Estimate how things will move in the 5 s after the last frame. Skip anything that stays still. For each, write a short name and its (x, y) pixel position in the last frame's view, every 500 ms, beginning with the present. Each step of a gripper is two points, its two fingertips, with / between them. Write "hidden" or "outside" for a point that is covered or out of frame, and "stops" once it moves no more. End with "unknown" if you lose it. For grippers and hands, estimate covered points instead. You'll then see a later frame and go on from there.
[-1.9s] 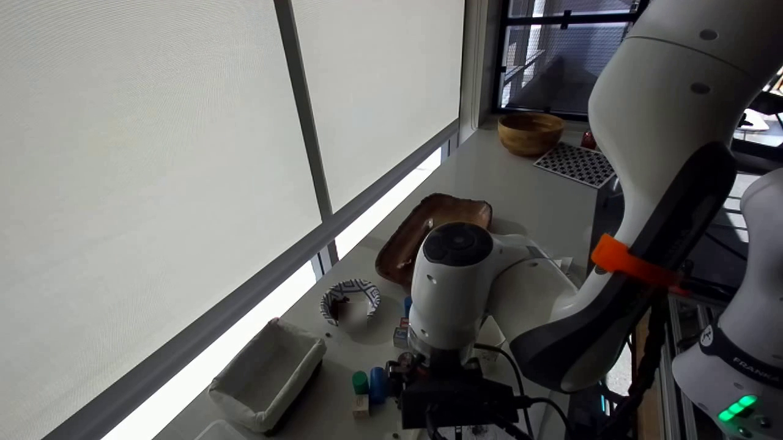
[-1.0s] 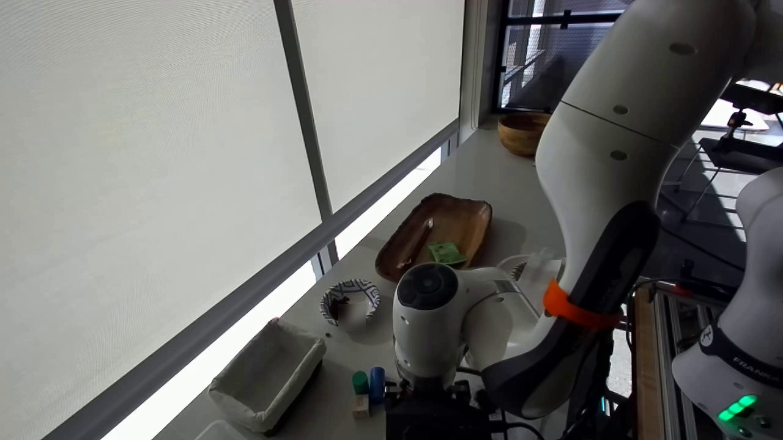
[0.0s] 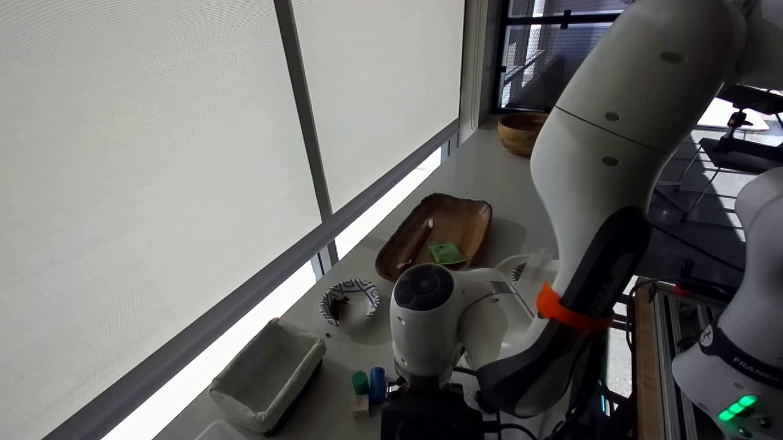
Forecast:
white plastic spoon: hidden hidden hidden hidden hidden (444, 399) (465, 364) (471, 355) (472, 351) (472, 344) (475, 340)
gripper: (429, 415)/(417, 415) (435, 414)/(413, 414) (428, 414)/(420, 414) (427, 412)/(420, 412) (440, 388)/(433, 388) (455, 367)/(447, 366) (474, 338)/(466, 336) (474, 341)/(466, 340) (476, 343)/(468, 342) (476, 336)/(468, 335) (479, 335)/(471, 333)

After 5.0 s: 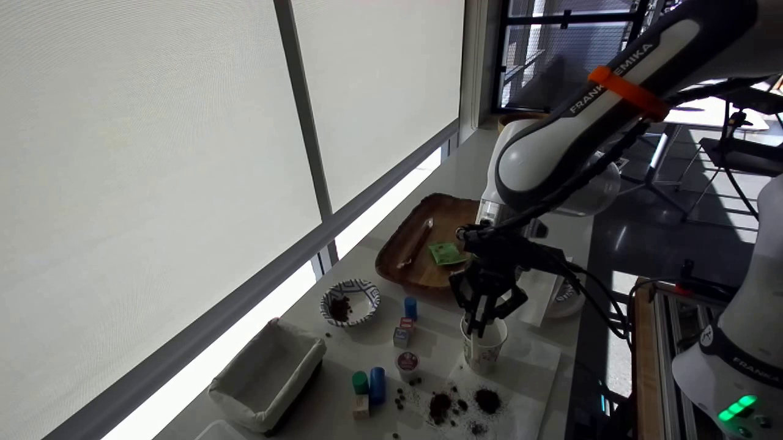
white plastic spoon: (475, 340) (476, 336) (473, 326) (474, 318) (476, 314) (478, 312) (482, 308) (486, 308) (486, 310) (476, 313) (469, 311)
gripper: (479, 335)/(471, 333) (481, 333)/(473, 330) (477, 326)/(470, 323) (477, 321)/(470, 317) (480, 320)/(473, 316) (481, 317)/(473, 312) (484, 310)/(477, 306) (491, 314)/(483, 309) (491, 316)/(483, 311) (478, 322)/(471, 317) (472, 310)/(465, 306)

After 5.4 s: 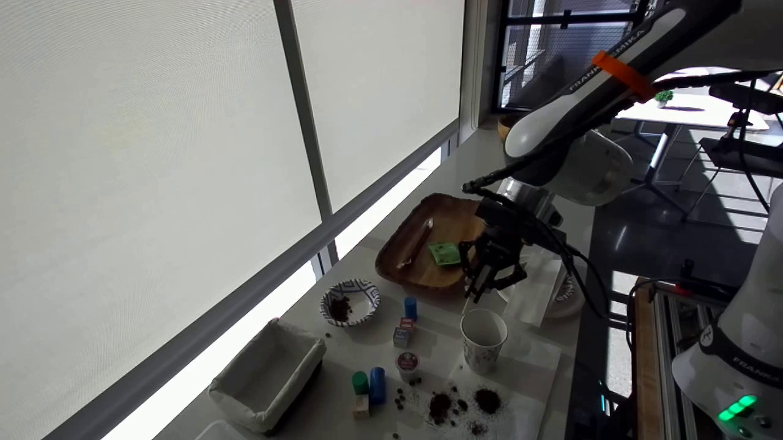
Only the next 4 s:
white plastic spoon: (470, 302) (482, 295) (493, 289) (504, 292) (510, 305) (506, 322) (509, 327) (512, 332) (514, 336)
gripper: (475, 302)/(469, 299) (497, 292)/(491, 291) (498, 282)/(492, 281) (508, 284)/(502, 285) (508, 291)/(503, 293) (500, 316)/(495, 319) (508, 328)/(503, 331) (512, 315)/(493, 321) (509, 283)/(474, 290)

